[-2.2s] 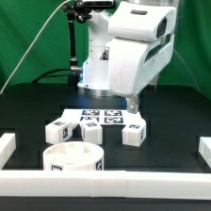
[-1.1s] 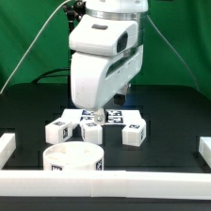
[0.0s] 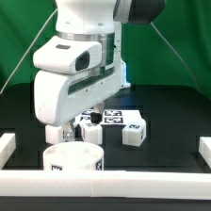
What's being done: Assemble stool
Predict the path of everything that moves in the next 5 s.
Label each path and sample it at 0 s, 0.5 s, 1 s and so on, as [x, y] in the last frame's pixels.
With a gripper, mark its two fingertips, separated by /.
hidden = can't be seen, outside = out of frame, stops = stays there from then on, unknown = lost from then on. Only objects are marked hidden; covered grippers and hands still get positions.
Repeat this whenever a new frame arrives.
round white stool seat: [74, 159] [74, 159] [74, 159] [73, 159] [71, 162] [75, 162] [100, 162] [126, 162] [143, 163] [172, 164] [175, 164]
gripper: [73, 138]/[93, 124] [75, 148]/[96, 133] [76, 157]/[96, 141] [77, 159]/[93, 146] [85, 153]/[86, 152] [85, 153]/[86, 152] [114, 152]/[114, 152] [137, 153]/[138, 153] [162, 153]/[163, 152] [188, 156]/[189, 155] [196, 156]/[199, 153]

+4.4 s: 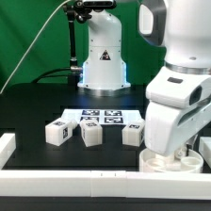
round white stool seat: [171, 164] [174, 164] [177, 164] [180, 164] stops
gripper: [185, 156]/[186, 155] [197, 155]/[198, 154] [184, 157]/[200, 145] [173, 125]/[193, 114] [129, 119]/[153, 110] [124, 119]/[153, 112] [109, 119]/[143, 120] [109, 121]/[140, 125] [111, 122]/[143, 127] [109, 121]/[141, 125] [114, 120]/[146, 124]

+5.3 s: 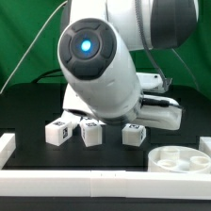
white tagged stool leg: [135, 132] [135, 132] [135, 132] [136, 133] [137, 133] [146, 117] [148, 115] [152, 115] [156, 113] [158, 109] [163, 109]
gripper: [114, 121]/[145, 125] [118, 127]/[150, 129] [121, 132]/[153, 134] [123, 136]/[154, 137] [130, 137]/[146, 138] [136, 123]/[153, 123] [140, 120]/[158, 120] [141, 110]/[160, 110] [149, 119]/[168, 119] [151, 106]/[172, 105] [151, 104]/[173, 103]

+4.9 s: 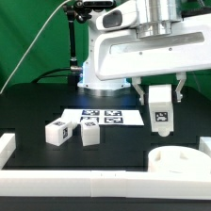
white tagged stool leg: [161, 110] [171, 107] [188, 107] [205, 110] [209, 116] [209, 122] [207, 127] [203, 132] [204, 135] [203, 137] [202, 139]
gripper: [151, 104]/[172, 102] [168, 94]/[190, 92] [178, 99]/[200, 97] [188, 101]/[209, 98] [202, 105]/outside [198, 110]/outside [198, 116]/outside [195, 120]/outside [195, 125]/outside [196, 126]/outside [186, 127]/outside

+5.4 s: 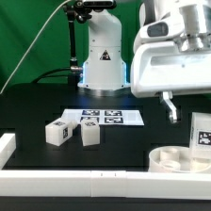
round white stool seat: [181, 164] [181, 164] [181, 164] [181, 164] [181, 164] [181, 164] [181, 164] [181, 164] [182, 164] [183, 164] [185, 164]
white tagged stool leg: [204, 139] [204, 139] [204, 139] [204, 139] [204, 139] [204, 139] [203, 139] [202, 139] [203, 139] [206, 141] [209, 143]
gripper: [182, 121]/outside [180, 108]/outside [175, 114]/outside [174, 111]/outside [180, 114]/outside [178, 119]/outside [181, 126]/outside [191, 126]/outside [194, 126]/outside [200, 126]/outside [204, 125]/outside

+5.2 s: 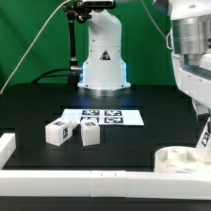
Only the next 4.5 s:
gripper: [205, 126]/outside [209, 126]/[206, 132] outside/[206, 132] outside/[209, 130] [209, 119]/outside outside [204, 120]/outside [206, 119]/outside [204, 121]/outside [203, 126]/outside

